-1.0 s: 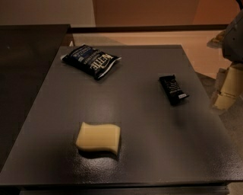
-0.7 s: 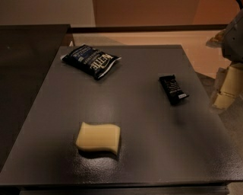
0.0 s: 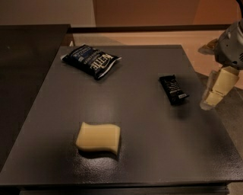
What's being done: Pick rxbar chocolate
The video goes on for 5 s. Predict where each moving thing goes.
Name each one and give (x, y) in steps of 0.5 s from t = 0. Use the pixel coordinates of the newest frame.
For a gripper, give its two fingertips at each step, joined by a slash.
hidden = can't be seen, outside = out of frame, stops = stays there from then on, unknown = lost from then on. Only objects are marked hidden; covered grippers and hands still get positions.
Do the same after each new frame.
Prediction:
black rxbar chocolate bar: (173, 90) (173, 90) (173, 90) (173, 90) (173, 90) (170, 88) (167, 86) (164, 85) (162, 83) (162, 70) (162, 58)
robot gripper: (199, 51)/(204, 107) (195, 55)/(197, 105) (191, 59)/(190, 102) (187, 63)/(184, 105) (183, 66)/(181, 106) (179, 74)/(177, 102) (174, 83)/(173, 98) (174, 80)/(174, 90) (174, 78)/(175, 82) (175, 65)/(176, 68) (177, 50)/(178, 54)

